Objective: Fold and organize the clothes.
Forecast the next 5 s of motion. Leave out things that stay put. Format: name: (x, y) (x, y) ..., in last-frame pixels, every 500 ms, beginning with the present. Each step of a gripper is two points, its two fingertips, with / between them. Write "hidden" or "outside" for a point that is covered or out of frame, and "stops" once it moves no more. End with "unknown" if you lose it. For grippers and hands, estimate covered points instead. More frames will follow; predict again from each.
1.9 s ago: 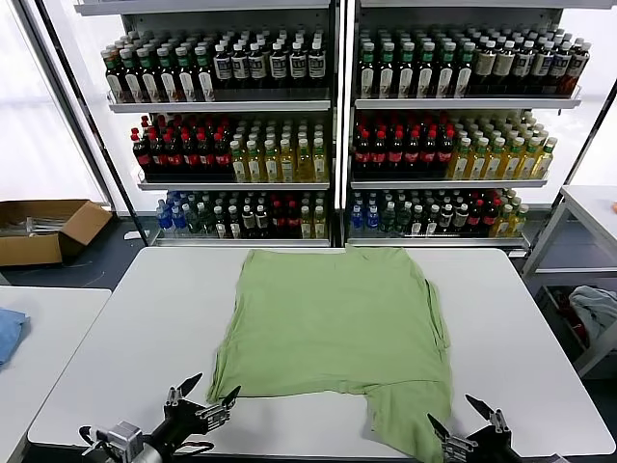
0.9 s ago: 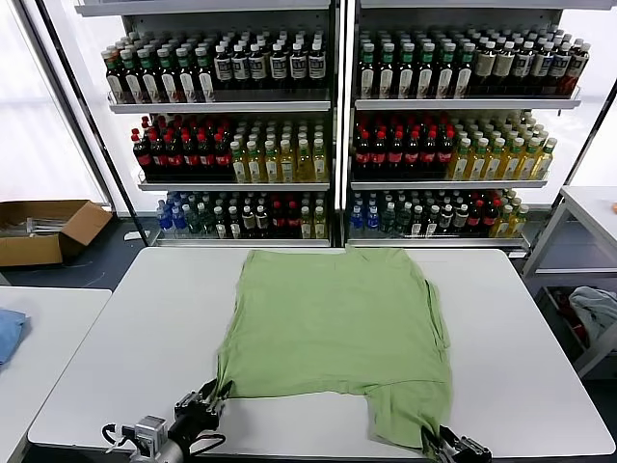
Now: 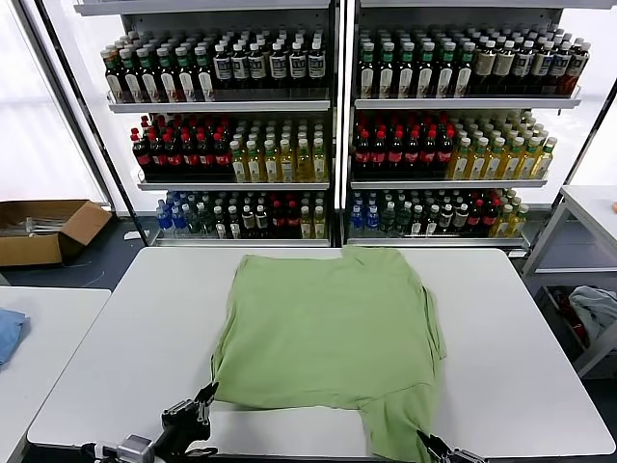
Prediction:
green polo shirt: (335, 340) (333, 340) (333, 326) (333, 310) (332, 309) (332, 309) (332, 309) (331, 310) (326, 324) (316, 346) (307, 365)
robot's left gripper: (214, 384)/(216, 385) (214, 363)/(216, 363) (223, 315)/(225, 315) (231, 304)/(233, 304) (210, 307)/(226, 306) (208, 326)/(241, 326) (223, 333)/(237, 333) (227, 336)/(229, 336) (216, 354)/(218, 354) (188, 395)/(190, 395) (162, 392)/(180, 393)
robot's right gripper: (414, 431)/(411, 433) (420, 377)/(417, 378) (420, 317)/(418, 317) (411, 295)/(404, 296) (437, 296)/(409, 301) (443, 338)/(408, 343) (432, 356)/(416, 358) (422, 360)/(419, 360) (419, 379)/(416, 379) (421, 408)/(416, 409) (435, 373)/(407, 380)

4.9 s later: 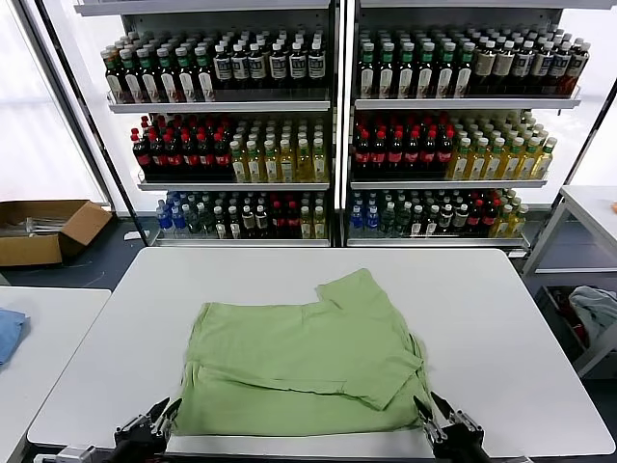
robot's left gripper: (168, 396)/(181, 397) (164, 359)/(198, 366) (185, 326)/(217, 335) (196, 305)/(225, 311) (201, 303)/(227, 308) (216, 308)/(226, 311) (220, 298)/(222, 299) (215, 300)/(216, 300) (216, 322)/(218, 323) (218, 326)/(220, 327) (221, 326)/(223, 327)
robot's right gripper: (433, 384)/(410, 390) (422, 321)/(388, 333) (400, 282)/(371, 292) (391, 276)/(364, 284) (378, 283)/(359, 289) (366, 284)/(362, 285) (368, 270)/(366, 271) (380, 283)/(377, 283) (400, 287)/(386, 290) (391, 283)/(362, 287) (372, 285)/(355, 287)

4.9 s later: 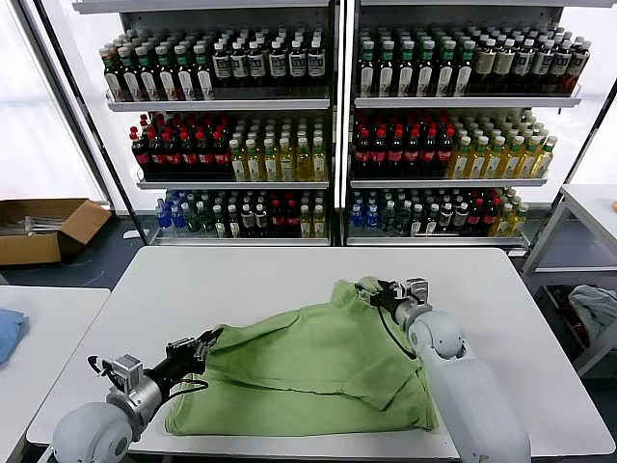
green polo shirt: (309, 369) (309, 369) (309, 368) (310, 371) (310, 378) (310, 386) (311, 389) (312, 390) (312, 391) (313, 391) (304, 388)
robot's left gripper: (222, 327)/(224, 328) (222, 326)/(224, 327) (220, 321)/(222, 322) (210, 316)/(212, 316) (208, 317)/(210, 317) (204, 349)/(207, 349) (189, 369)/(200, 372) (159, 367)/(195, 367) (168, 392)/(204, 385) (195, 397)/(207, 395) (191, 386)/(194, 385)
robot's right gripper: (375, 284)/(354, 287) (365, 286)/(362, 287) (370, 282)/(368, 283) (377, 287)/(375, 287) (381, 306)/(378, 306) (395, 350)/(393, 351) (425, 359)/(405, 363) (484, 346)/(444, 348) (514, 351)/(474, 348) (521, 348)/(480, 345) (520, 345)/(479, 341)

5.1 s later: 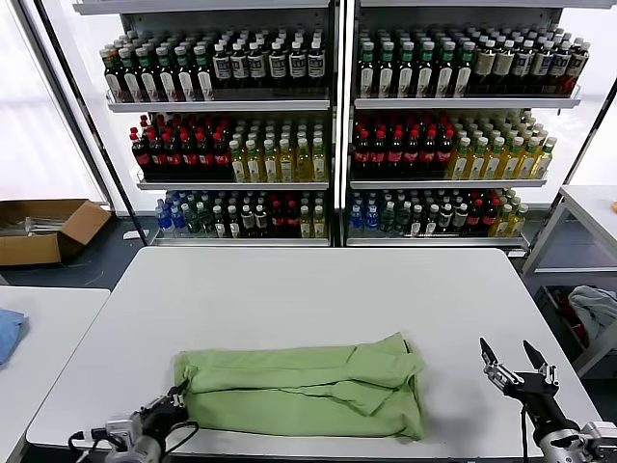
green polo shirt: (302, 388) (206, 376) (209, 375) (212, 375) (216, 377) stops
robot's left gripper: (182, 379)/(185, 379) (85, 340)/(88, 340) (84, 304)/(87, 304) (165, 316)/(168, 316) (220, 349)/(222, 350) (247, 363)/(256, 365) (220, 339)/(251, 345) (192, 341)/(230, 348) (224, 354)/(261, 367) (228, 348)/(266, 360) (168, 329)/(209, 333)
robot's right gripper: (519, 343)/(478, 340) (512, 337)/(472, 335) (502, 337)/(462, 336) (498, 341)/(459, 340) (499, 344)/(459, 342) (495, 347)/(456, 345) (494, 350)/(455, 348) (502, 346)/(462, 344) (514, 339)/(473, 337) (520, 339)/(478, 336) (510, 346)/(469, 343)

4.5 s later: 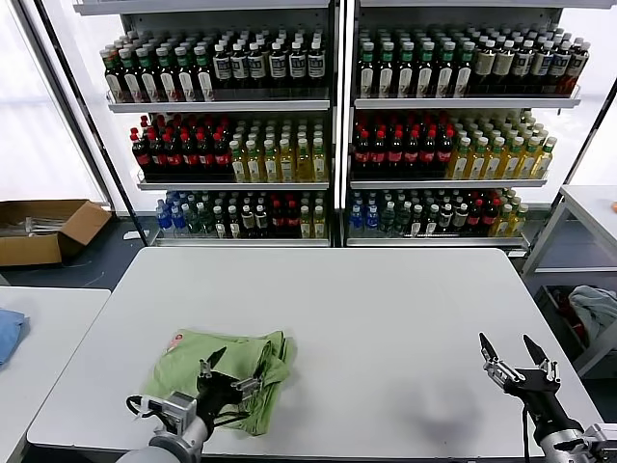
green polo shirt: (218, 379) (218, 379) (218, 379) (218, 379) (219, 378) (164, 365) (114, 352) (84, 343) (166, 342) (247, 352) (271, 363)
robot's left gripper: (228, 348)/(266, 360) (168, 329)/(209, 333) (153, 351)/(191, 350) (164, 361)/(192, 360) (179, 363)/(186, 362) (132, 347)/(135, 346) (19, 321)/(24, 320) (52, 306)/(57, 306) (198, 324)/(201, 323) (288, 341)/(291, 340) (305, 329)/(323, 323)
robot's right gripper: (520, 339)/(478, 336) (510, 346)/(469, 343) (514, 349)/(473, 346) (516, 347)/(475, 345) (517, 344)/(476, 342) (515, 343)/(474, 340) (510, 341)/(469, 338) (511, 338)/(470, 335) (513, 339)/(472, 336) (505, 342)/(463, 340) (460, 343)/(420, 346)

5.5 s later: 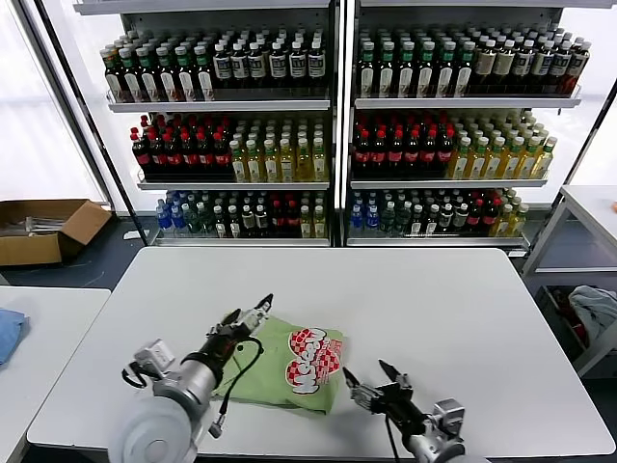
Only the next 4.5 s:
green polo shirt: (271, 363) (268, 362) (278, 363) (299, 362) (324, 362) (338, 362) stops
robot's left gripper: (246, 311)/(276, 297) (203, 296)/(233, 280) (177, 294)/(207, 275) (163, 293)/(192, 274) (144, 299)/(182, 287) (143, 304)/(185, 298) (151, 314)/(192, 307) (156, 315)/(197, 309) (162, 317)/(203, 311) (158, 311)/(199, 307)
robot's right gripper: (378, 365)/(343, 372) (329, 372)/(305, 379) (322, 366)/(318, 368) (373, 360)/(371, 361) (413, 345)/(396, 354) (396, 331)/(362, 344) (387, 348)/(353, 358) (359, 326)/(324, 339) (344, 337)/(310, 353) (395, 302)/(358, 312)

